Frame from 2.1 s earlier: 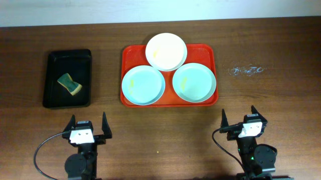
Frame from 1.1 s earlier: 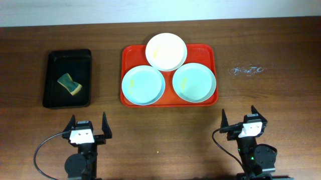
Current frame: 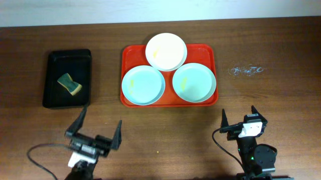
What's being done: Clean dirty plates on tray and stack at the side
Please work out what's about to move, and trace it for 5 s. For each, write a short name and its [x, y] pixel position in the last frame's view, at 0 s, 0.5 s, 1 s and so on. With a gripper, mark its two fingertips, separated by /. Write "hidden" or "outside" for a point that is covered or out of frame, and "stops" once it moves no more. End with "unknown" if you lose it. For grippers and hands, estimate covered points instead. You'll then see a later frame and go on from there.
green and yellow sponge: [70, 84] [70, 84] [70, 84] [70, 84] [70, 84] [68, 83] [67, 82] [131, 74] [145, 80] stops
robot's left gripper: [86, 107]/[119, 118] [98, 55]/[124, 70] [55, 65]/[77, 52] [53, 79]/[69, 63] [62, 87]/[77, 74] [67, 82]/[67, 82] [64, 79]/[64, 79] [133, 68]/[133, 68] [132, 74]/[152, 71] [77, 57]/[102, 48] [80, 61]/[106, 52]
robot's right gripper: [224, 110]/[251, 106] [224, 110]/[251, 106] [224, 110]/[251, 106] [224, 110]/[251, 106] [224, 110]/[251, 106] [224, 110]/[251, 106] [224, 110]/[251, 106] [224, 110]/[251, 106] [224, 110]/[251, 106] [224, 106]/[253, 99] [205, 74]/[226, 57]

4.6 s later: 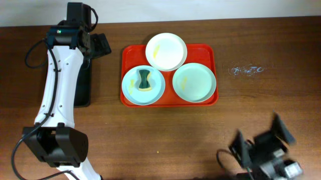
green and yellow sponge: [145, 80] [145, 80] [145, 80] [145, 80] [146, 80] [146, 80] [146, 81] [140, 81] [132, 83] [139, 86] [138, 87]
robot's left gripper: [78, 58]/[103, 49] [81, 61]/[107, 52] [85, 61]/[110, 52] [92, 71]/[116, 62] [92, 71]/[116, 63] [118, 69]/[126, 66] [141, 76]/[149, 74] [144, 81]/[144, 81] [137, 77]/[137, 77] [137, 84]/[144, 83] [139, 85]/[139, 85]
robot's right gripper: [240, 131]/[275, 115] [191, 63]/[204, 56] [164, 68]/[175, 67] [163, 81]/[170, 78] [163, 82]/[168, 80] [163, 82]/[165, 82] stops

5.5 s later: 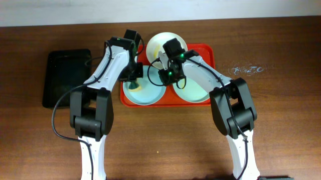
green and yellow sponge: [134, 84] [134, 91] [145, 88] [132, 82] [107, 76] [84, 76] [81, 77] stops
light blue plate: [144, 85] [145, 85] [145, 85] [147, 85] [146, 73] [148, 53] [156, 48] [180, 50] [224, 61] [242, 65] [242, 65]
robot's left gripper: [134, 81]/[134, 81] [131, 90]/[131, 90] [145, 85]/[145, 85] [125, 87]/[125, 87] [108, 66]/[108, 66] [78, 73]/[78, 73] stops
robot's right gripper: [163, 82]/[165, 82] [163, 82]/[165, 82] [163, 82]/[165, 82] [163, 82]/[163, 82] [176, 67]/[176, 67] [152, 40]/[152, 39] [163, 49]/[163, 49] [226, 37]/[226, 37] [262, 67]/[265, 68] [228, 37]/[240, 41] [182, 51]/[194, 50]

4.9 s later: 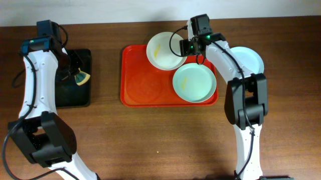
green and yellow sponge: [81, 76] [81, 76] [81, 76] [71, 78] [95, 79] [121, 79] [135, 79] [124, 78] [113, 76] [96, 77] [85, 79]
white plate: [167, 51] [162, 57] [145, 74] [143, 77] [143, 79] [143, 80] [143, 81] [146, 79] [149, 76] [153, 61] [158, 48]
robot's left gripper: [77, 73]/[77, 73] [77, 73]/[77, 73] [77, 73]/[77, 73] [68, 72]/[68, 72] [69, 77]/[69, 77] [127, 63]/[127, 63] [136, 78]/[136, 78] [141, 84]/[141, 84] [120, 79]/[120, 79] [85, 74]/[85, 74] [81, 76]/[81, 76]
robot's right gripper: [182, 49]/[194, 47] [180, 53]/[180, 53] [162, 68]/[167, 67] [161, 72]/[161, 72] [160, 73]/[160, 73] [161, 76]/[161, 76] [161, 77]/[161, 77] [160, 77]/[161, 77] [160, 77]/[160, 77] [168, 42]/[168, 42] [158, 43]/[158, 43]

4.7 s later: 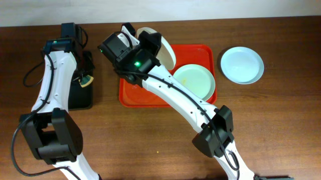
green and yellow sponge: [85, 79] [85, 79] [85, 79] [86, 79] [86, 79] [86, 79] [86, 79] [99, 76] [117, 75] [133, 78] [149, 80]
white plate: [156, 48] [159, 48] [229, 48] [243, 61] [242, 64] stops
light green plate: [193, 84] [193, 84] [193, 84] [193, 84] [193, 84] [193, 84] [188, 84] [178, 84] [170, 84] [163, 83] [155, 83]
robot's left gripper: [81, 75]/[81, 75] [81, 76]/[81, 76] [82, 76]/[82, 76] [82, 75]/[82, 75] [82, 75]/[82, 75] [82, 75]/[82, 75] [82, 75]/[82, 75] [92, 70]/[92, 70] [129, 67]/[129, 67] [149, 75]/[149, 75] [149, 72]/[149, 72]
robot's right gripper: [159, 34]/[159, 34] [177, 30]/[178, 29] [253, 43]/[253, 43] [258, 62]/[266, 66] [207, 76]/[216, 76] [212, 85]/[215, 85] [213, 85]/[215, 85] [191, 81]/[195, 81] [168, 81]/[174, 81] [174, 83]/[174, 83] [174, 83]/[174, 83]

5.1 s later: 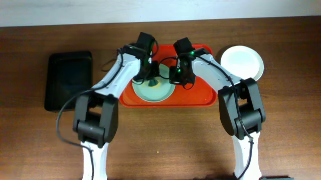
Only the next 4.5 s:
green and yellow sponge: [152, 80] [146, 77] [139, 73] [73, 80] [70, 81] stops
light green plate: [154, 82] [154, 83] [153, 83] [171, 61] [155, 64] [182, 50] [242, 64] stops
robot's left gripper: [153, 76]/[153, 76] [145, 77]/[145, 77] [129, 72]/[129, 72] [70, 78]/[70, 78] [52, 71]/[73, 56] stops
robot's right gripper: [174, 83]/[174, 83] [174, 83]/[174, 83] [174, 84]/[174, 84] [185, 46]/[185, 46] [156, 49]/[156, 49] [194, 38]/[194, 38] [263, 64]/[272, 67] [232, 87]/[258, 88] [218, 102]/[240, 100] [209, 120]/[231, 107]

